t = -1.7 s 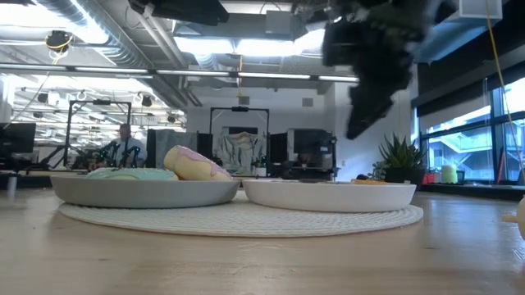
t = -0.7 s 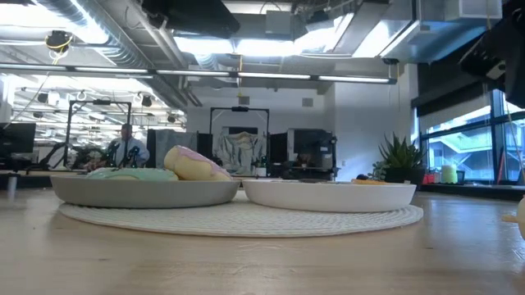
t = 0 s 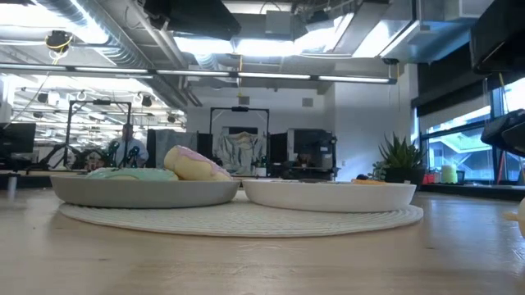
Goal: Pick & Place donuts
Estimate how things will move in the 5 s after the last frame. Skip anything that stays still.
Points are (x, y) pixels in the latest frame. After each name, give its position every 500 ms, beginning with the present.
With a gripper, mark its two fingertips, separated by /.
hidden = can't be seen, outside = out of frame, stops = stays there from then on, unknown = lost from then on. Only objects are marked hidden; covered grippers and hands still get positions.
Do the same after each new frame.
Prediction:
white frosted donut with blue stripes: (523, 218) (444, 157) (365, 95) (285, 34) (272, 54) (265, 54) (238, 66) (206, 81) (174, 97) (124, 121) (116, 129)
robot's left gripper: (232, 36)/(238, 32) (231, 36)/(238, 32) (232, 32)/(239, 27) (231, 31)/(241, 28) (238, 45)/(254, 39) (238, 52)/(257, 44) (245, 50)/(253, 47) (247, 49)/(250, 48) (177, 86)/(177, 85) (103, 107)/(104, 106) (111, 114)/(112, 113)
robot's right gripper: outside outside (321, 79)/(321, 80) (293, 35)/(296, 36) (278, 55)/(281, 55) (271, 51)/(274, 52) (271, 52)/(274, 52) (273, 47)/(280, 48) (322, 58)/(333, 55) (329, 67)/(339, 64) (328, 67)/(339, 64)

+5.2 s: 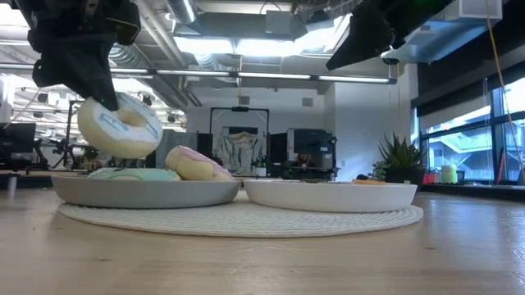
white frosted donut with blue stripes: (121, 125) (126, 138) (127, 139) (120, 141) (111, 153) (106, 161) stops
robot's left gripper: (113, 111)/(114, 110) (117, 128)/(118, 126) (116, 129)/(121, 124) (100, 137)/(111, 124) (83, 149)/(95, 142) (106, 137)/(115, 130) (143, 118)/(148, 110) (206, 47)/(197, 25) (162, 38)/(149, 16) (142, 47)/(131, 28) (138, 58)/(128, 40)
robot's right gripper: (328, 67)/(339, 64) (328, 67)/(339, 64) (328, 68)/(338, 65) (328, 69)/(337, 66) (328, 69)/(337, 67) (338, 81)/(345, 76) (379, 131)/(380, 130) (376, 67)/(358, 82) (418, 54)/(399, 70) (449, 38)/(426, 58) (451, 37)/(428, 56)

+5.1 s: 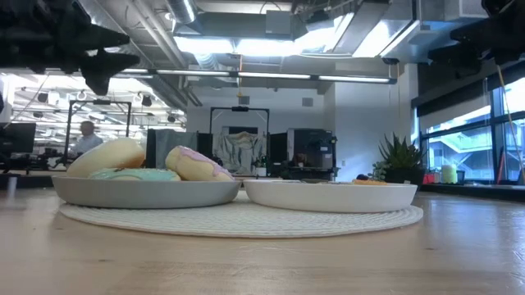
robot's left gripper: (139, 60)/(130, 43) (141, 69)/(132, 52) (142, 70)/(133, 54) (142, 75)/(134, 60) stops
robot's right gripper: (451, 37)/(428, 56) (446, 47)/(424, 65) (441, 58)/(422, 75) (437, 59)/(418, 76) (442, 46)/(419, 66) stops

